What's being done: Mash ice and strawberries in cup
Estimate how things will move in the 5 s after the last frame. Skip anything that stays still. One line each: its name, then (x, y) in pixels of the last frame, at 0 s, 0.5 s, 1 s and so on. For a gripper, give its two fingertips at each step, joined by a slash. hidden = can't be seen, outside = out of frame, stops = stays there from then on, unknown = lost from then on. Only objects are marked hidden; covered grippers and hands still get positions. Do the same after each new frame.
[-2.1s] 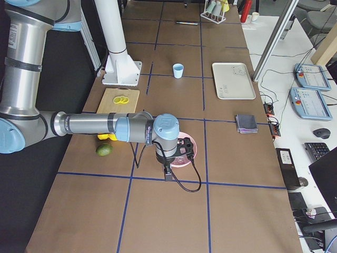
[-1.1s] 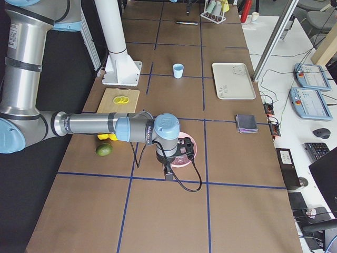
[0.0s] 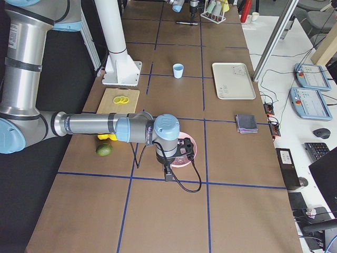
metal muddler with black tip: (187, 23) (191, 21) (195, 20) (199, 19) (195, 24) (191, 31) (187, 36) (183, 39) (182, 46) (180, 53) (179, 59)
robot's left gripper: (192, 23)/(191, 28) (192, 26)/(191, 27) (197, 24)/(197, 25) (206, 20)/(204, 21) (200, 28)/(197, 28) (193, 34)/(190, 34) (191, 32)/(186, 33) (186, 36)/(182, 36) (183, 44)/(178, 45) (184, 50)/(180, 51) (180, 56)/(176, 56)

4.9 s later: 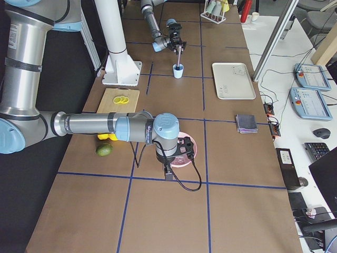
metal muddler with black tip: (179, 59) (178, 60) (184, 52) (185, 45) (185, 40) (187, 36) (188, 29) (189, 21) (188, 18) (187, 19) (186, 21)
robot's left gripper: (181, 55)/(177, 55) (179, 56)/(176, 56) (186, 48)/(183, 49) (190, 41)/(186, 42) (191, 43)/(187, 44) (192, 40)/(190, 42) (195, 28)/(193, 30) (196, 20)/(196, 22) (194, 21)/(194, 23) (192, 23)/(192, 25) (189, 24)/(189, 26)

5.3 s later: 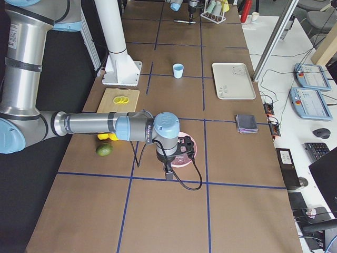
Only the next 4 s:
robot's left gripper: (189, 24)/(189, 26) (190, 25)/(190, 27) (190, 24)/(190, 28) (190, 22)/(190, 28) (192, 14)/(191, 20) outside/(192, 2) stops

